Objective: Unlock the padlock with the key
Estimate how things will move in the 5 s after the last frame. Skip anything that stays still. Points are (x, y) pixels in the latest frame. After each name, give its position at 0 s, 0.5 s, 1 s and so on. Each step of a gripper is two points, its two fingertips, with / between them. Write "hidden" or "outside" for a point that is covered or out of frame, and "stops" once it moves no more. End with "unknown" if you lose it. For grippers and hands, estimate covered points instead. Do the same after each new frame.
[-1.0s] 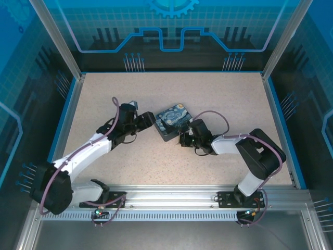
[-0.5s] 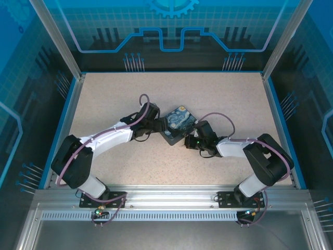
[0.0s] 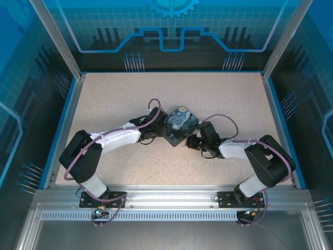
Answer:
small blue padlock with keys: (188, 142) (191, 140) (193, 138) (196, 134) (201, 129) (214, 133) (224, 138) stops
robot's left gripper: (155, 129)/(168, 130) (158, 128)/(171, 129) (160, 128)/(172, 129) (163, 127)/(174, 128) (163, 127)/(175, 128) (162, 127)/(175, 128) (163, 129)/(176, 130) (156, 119)/(172, 120) (133, 115)/(152, 114) (104, 116)/(125, 116) (104, 120)/(123, 119)
robot's right gripper: (188, 141)/(188, 141) (190, 141)/(191, 141) (192, 137)/(192, 138) (195, 133)/(196, 134) (200, 128)/(200, 128) (213, 130)/(213, 130) (223, 136)/(224, 137) (223, 134)/(231, 143) (227, 115)/(240, 126) (218, 110)/(237, 111) (221, 119)/(240, 119)

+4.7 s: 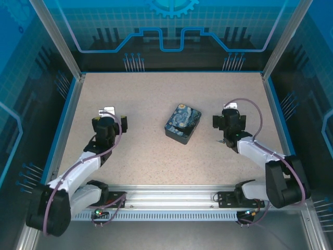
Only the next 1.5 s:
robot's left gripper: (101, 118)/(121, 117) (106, 119)/(124, 118) (109, 117)/(126, 117) (109, 117)/(126, 117)
robot's right gripper: (219, 116)/(238, 117) (226, 120)/(245, 122) (218, 116)/(235, 114) (215, 117)/(233, 114)

